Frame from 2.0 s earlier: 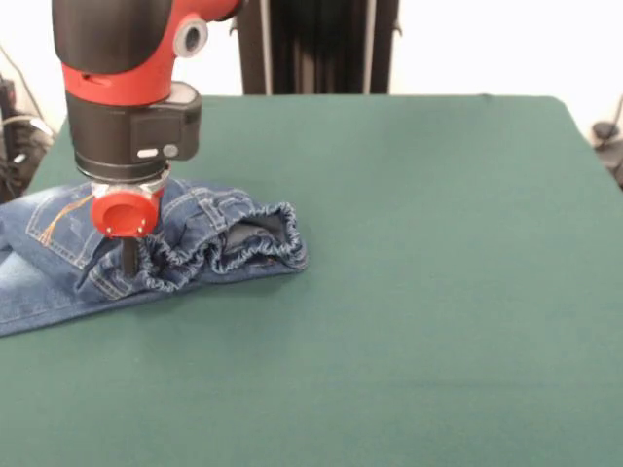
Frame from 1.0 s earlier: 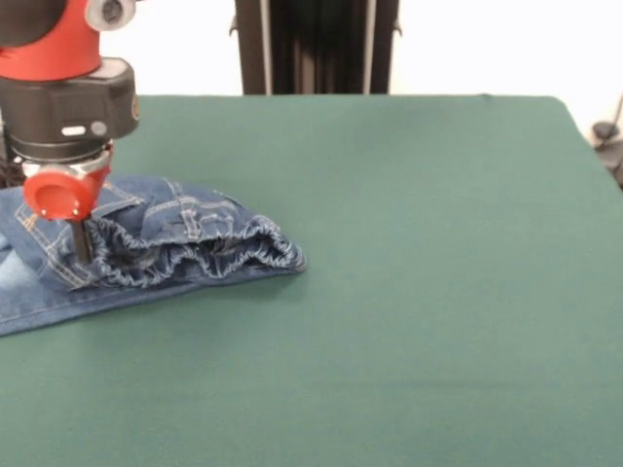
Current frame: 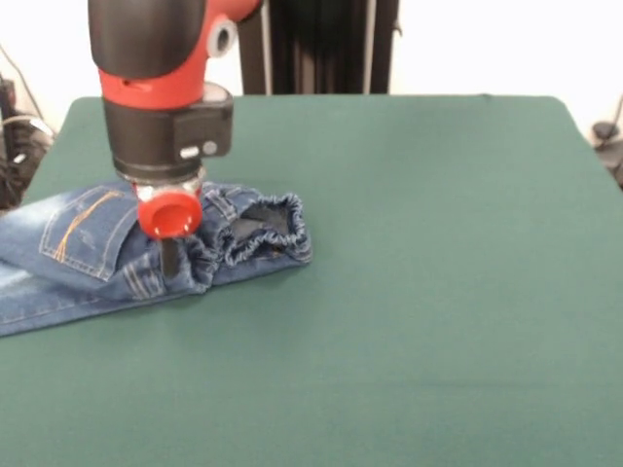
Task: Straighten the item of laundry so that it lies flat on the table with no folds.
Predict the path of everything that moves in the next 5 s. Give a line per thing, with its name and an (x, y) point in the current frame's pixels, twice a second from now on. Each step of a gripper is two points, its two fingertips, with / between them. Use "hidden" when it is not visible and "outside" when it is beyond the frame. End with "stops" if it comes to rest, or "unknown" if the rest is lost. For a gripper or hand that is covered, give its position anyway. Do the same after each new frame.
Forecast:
blue denim jeans: (125, 250) (127, 244) (126, 230) (122, 222) (121, 200) (135, 172) (156, 171) (163, 177) stops
robot gripper: (170, 275)/(172, 267) (148, 198)/(150, 191) (134, 162)/(136, 156) (163, 155)/(165, 148) (200, 118)/(201, 112) (240, 85)/(242, 79) (297, 97)/(300, 92) (315, 124)/(320, 120) (314, 125)/(319, 121) (311, 126)/(317, 122) (313, 129)/(319, 126)

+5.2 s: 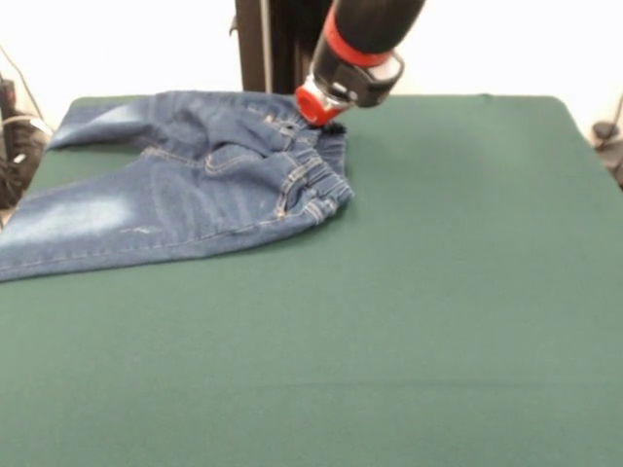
blue denim jeans: (163, 179) (169, 196) (180, 214) (193, 233) (203, 249) (220, 267) (244, 284) (287, 301) (346, 314) (388, 320) (392, 321)
robot gripper: (313, 130)/(319, 127) (330, 156)/(336, 152) (352, 185)/(357, 181) (379, 226)/(385, 221) (400, 261)/(406, 256) (436, 291)/(442, 286) (478, 318)/(484, 313) (539, 345)/(545, 340) (589, 364)/(596, 358) outside outside

